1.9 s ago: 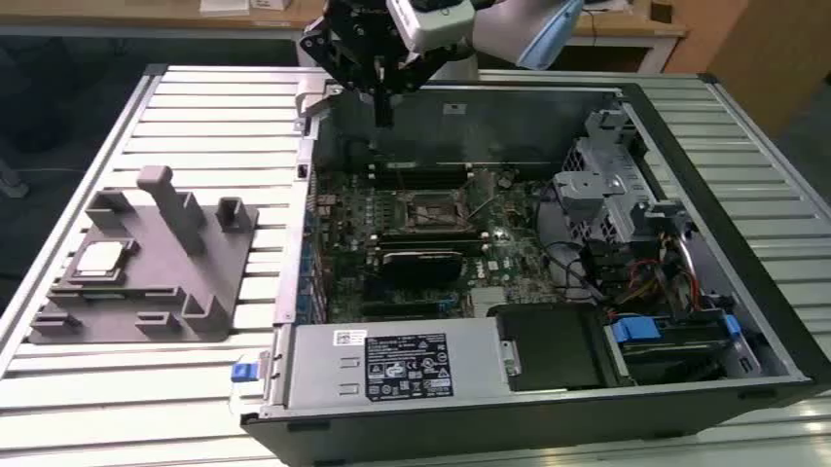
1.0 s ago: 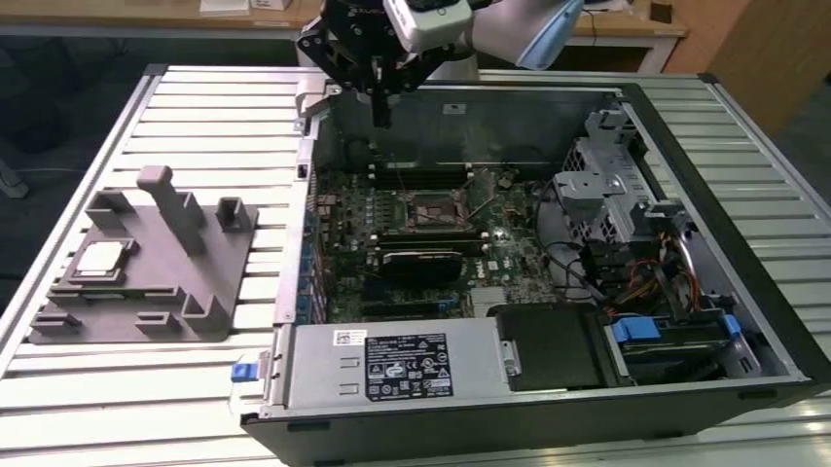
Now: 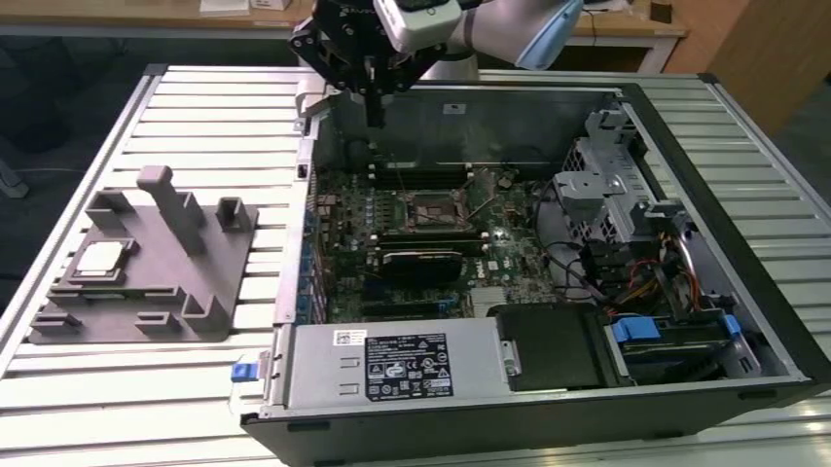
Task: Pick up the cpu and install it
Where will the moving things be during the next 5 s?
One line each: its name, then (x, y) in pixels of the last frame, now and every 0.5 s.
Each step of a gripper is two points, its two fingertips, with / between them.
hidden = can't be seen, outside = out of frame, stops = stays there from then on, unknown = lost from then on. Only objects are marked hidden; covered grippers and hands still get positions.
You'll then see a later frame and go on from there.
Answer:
gripper: (374, 122)/(374, 122) (369, 122)/(369, 122) (363, 122)/(363, 122) (357, 122)/(356, 122) (351, 122)/(350, 122) (348, 122)/(347, 122) (341, 122)/(341, 122) (333, 122)/(332, 122) (324, 122)/(323, 122) (313, 122)/(312, 122) (303, 122)/(302, 122)

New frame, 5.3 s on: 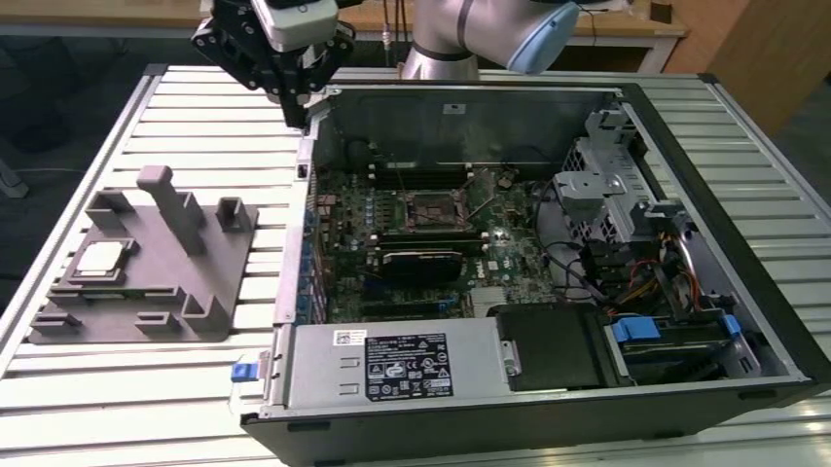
gripper: (296, 122)/(296, 122) (283, 122)/(282, 122) (267, 122)/(266, 122) (252, 122)/(251, 122) (236, 122)/(235, 122) (220, 123)/(219, 123) (205, 123)/(204, 123) (190, 123)/(190, 123) (175, 124)/(174, 124) (158, 127)/(157, 127) (144, 131)/(143, 131)

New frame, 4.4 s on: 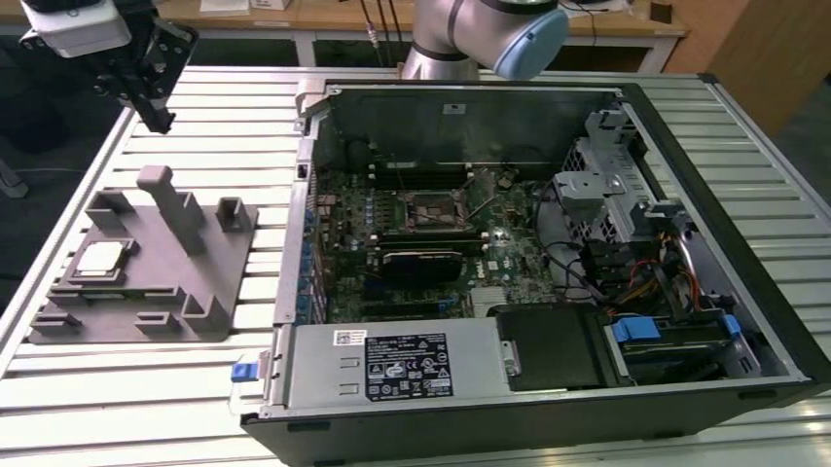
gripper: (162, 126)/(161, 126) (147, 131)/(146, 130) (134, 136)/(133, 136) (125, 141)/(125, 141) (119, 145)/(118, 145) (112, 149)/(112, 149) (105, 152)/(105, 152) (99, 155)/(98, 155) (93, 158)/(92, 158) (88, 163)/(87, 163) (86, 169)/(85, 169)

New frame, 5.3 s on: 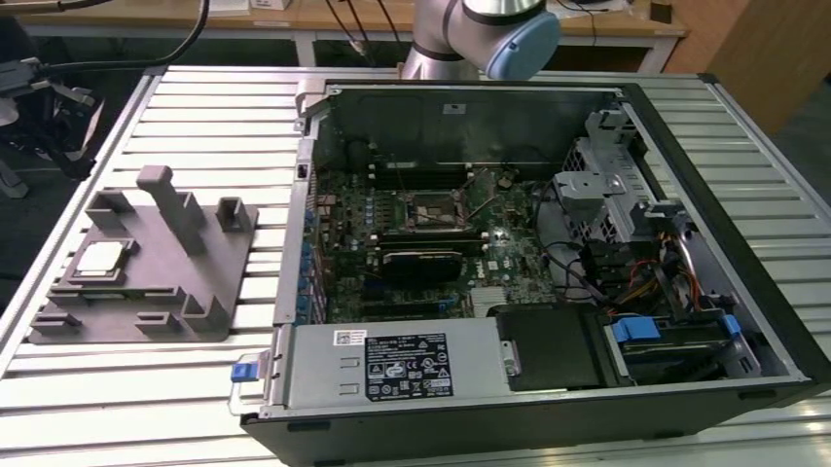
gripper: (84, 172)/(84, 172) (83, 176)/(82, 176) (82, 182)/(81, 182) (82, 189)/(82, 189) (83, 193)/(83, 193) (83, 193)/(82, 193) (80, 193)/(79, 193) (77, 194)/(76, 194) (74, 195)/(73, 195) stops

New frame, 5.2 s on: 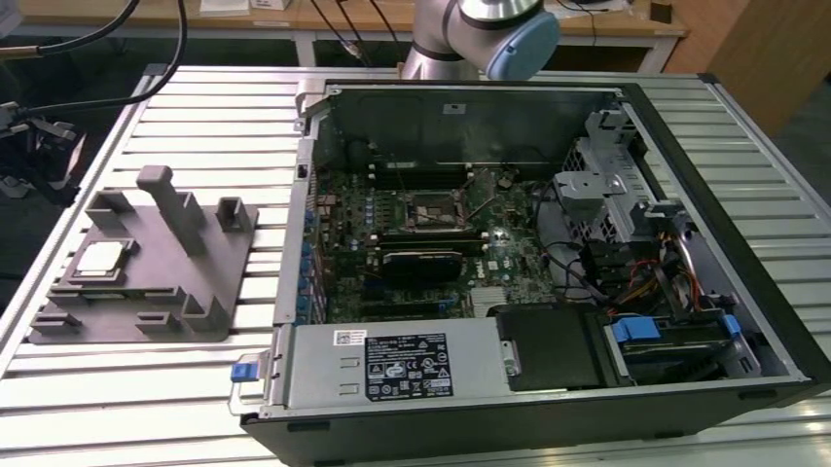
gripper: (69, 199)/(68, 199) (67, 201)/(66, 201) (66, 204)/(65, 204) (67, 208)/(66, 208) (69, 213)/(68, 213) (71, 218)/(70, 218) (74, 223)/(73, 223) (77, 229)/(77, 229) (81, 234)/(81, 234) (85, 239)/(85, 239) (89, 243)/(88, 243)

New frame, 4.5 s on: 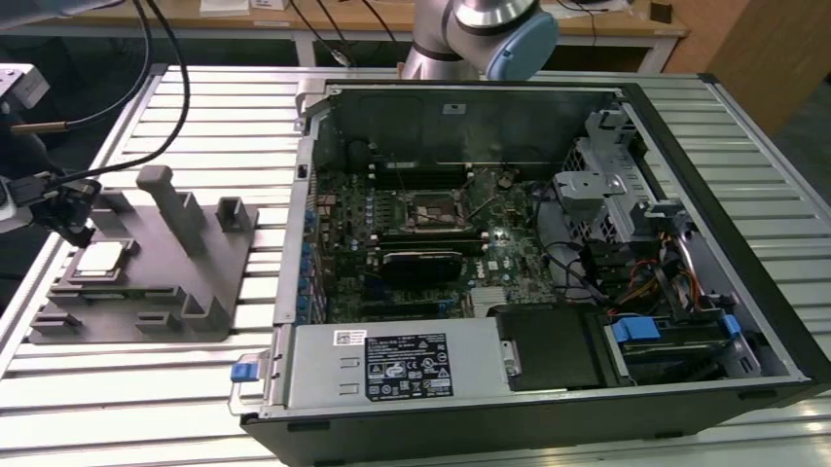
gripper: (85, 239)/(85, 239) (89, 243)/(88, 243) (92, 247)/(92, 247) (95, 249)/(94, 250) (95, 251)/(94, 251) (97, 251)/(96, 251) (99, 253)/(99, 253) (99, 254)/(99, 254) (101, 254)/(97, 254) (108, 253)/(90, 254) (116, 252)/(80, 254)

